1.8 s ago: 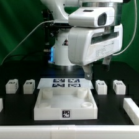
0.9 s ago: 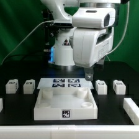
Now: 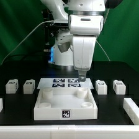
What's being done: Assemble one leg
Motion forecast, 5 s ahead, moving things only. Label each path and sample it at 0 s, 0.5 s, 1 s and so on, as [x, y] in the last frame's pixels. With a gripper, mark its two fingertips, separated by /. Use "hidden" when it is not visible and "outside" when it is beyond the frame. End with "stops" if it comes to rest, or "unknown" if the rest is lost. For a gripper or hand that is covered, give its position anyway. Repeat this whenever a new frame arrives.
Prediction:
white square tabletop: [66, 103] [66, 103] [66, 103] [66, 103] [66, 103] [65, 103] [65, 103] [76, 109] [90, 113] [99, 114] [103, 114]
gripper: [82, 80]/[83, 72] [73, 85]/[72, 79] [72, 86]/[71, 80] [64, 96]/[64, 90] [61, 97]/[61, 92] [61, 95]/[61, 94] [61, 95]/[61, 94] [68, 97]/[68, 97] [81, 104]/[81, 103] [92, 104]/[92, 103] [92, 104]/[92, 102]

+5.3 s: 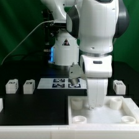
gripper: [92, 108]/[91, 99] [93, 109]/[91, 97] [93, 109]/[91, 97] [100, 92]/[106, 83] [114, 85]/[132, 81] [115, 87]/[135, 84] [116, 82]/[135, 79] [113, 84]/[132, 81] [114, 86]/[133, 86] [113, 88]/[131, 88] [117, 88]/[127, 88]

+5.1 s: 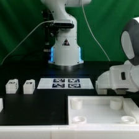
white table leg with tags: [119, 87] [120, 87] [120, 77] [121, 66] [122, 64] [120, 63] [122, 63] [125, 75] [131, 79] [133, 84] [133, 88]
gripper: [118, 88]/[126, 88] [118, 88]/[126, 88] [120, 81]/[129, 80] [117, 58]/[127, 57] [118, 55]/[128, 54] [114, 51]/[124, 50] [117, 46]/[128, 45] [118, 63]/[129, 62] [130, 66]/outside [126, 67]/[137, 67] [126, 71]/[137, 71]

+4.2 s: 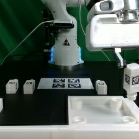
white table leg with tags: [133, 81] [133, 86] [133, 90] [133, 95] [132, 100] [132, 105] stops
gripper: [126, 67]/[137, 66] [126, 67]/[137, 67] [126, 74]/[138, 73] [124, 81]/[136, 81] [124, 90]/[136, 90] [128, 91]/outside [123, 92]/outside [122, 92]/outside [122, 91]/outside [121, 91]/outside [117, 78]/outside

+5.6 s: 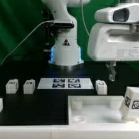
white table leg with tags: [132, 105] [132, 105] [131, 105] [128, 105] [128, 105] [126, 105] [126, 105] [125, 105] [132, 105] stops
gripper: [117, 80]/outside [115, 94]/outside [117, 96]/outside [123, 96]/[135, 96] [121, 97]/[135, 98] [121, 98]/[132, 101] [121, 97]/[128, 101] [121, 96]/[128, 101] [118, 95]/[132, 104] [123, 95]/outside [117, 99]/outside

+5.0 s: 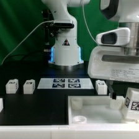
gripper: [117, 99]/outside [124, 100]/outside [126, 100]/[137, 104] [132, 100]/[136, 105] [131, 99]/[138, 107] [123, 99]/outside [119, 98]/outside [127, 99]/outside [127, 99]/[134, 104] [131, 99]/[135, 105] [126, 98]/outside

